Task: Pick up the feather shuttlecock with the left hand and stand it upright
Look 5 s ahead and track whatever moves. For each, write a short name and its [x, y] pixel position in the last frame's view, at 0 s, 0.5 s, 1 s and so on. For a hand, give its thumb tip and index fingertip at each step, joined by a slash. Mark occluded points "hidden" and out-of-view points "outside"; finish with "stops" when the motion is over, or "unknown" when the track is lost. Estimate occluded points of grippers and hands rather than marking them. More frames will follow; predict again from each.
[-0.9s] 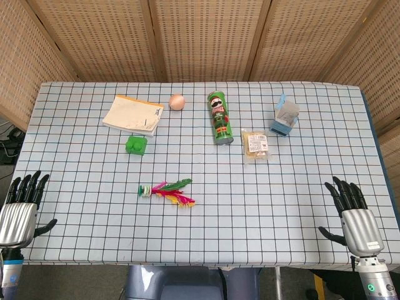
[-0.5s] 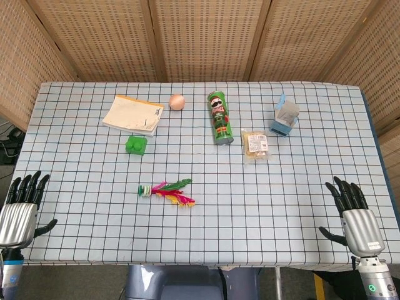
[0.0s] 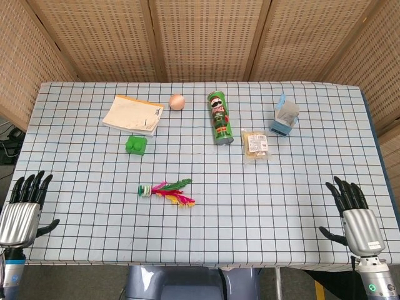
left robot hand: [59, 220]/[52, 175] [82, 210]/[87, 169] [121, 198]/[130, 175] [154, 200]/[165, 180] [171, 201]/[182, 185] [180, 202]/[189, 190] [185, 202]/[193, 193] [186, 201]/[193, 193] [187, 199]/[194, 193] [183, 195]/[190, 188] [167, 185]/[173, 176]
right robot hand: [319, 227]/[326, 182] [321, 226]/[329, 181] [325, 224]/[335, 179] [327, 223]/[338, 178] stops

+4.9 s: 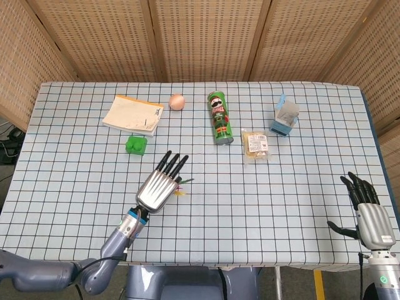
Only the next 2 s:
colorful feather shuttlecock: [169, 187] [157, 179] [141, 180] [131, 182] [123, 183]
left robot hand: [175, 187]/[181, 179] [143, 179]/[151, 167] [132, 183]/[139, 169] [126, 187]/[133, 170] [121, 190]/[128, 171]

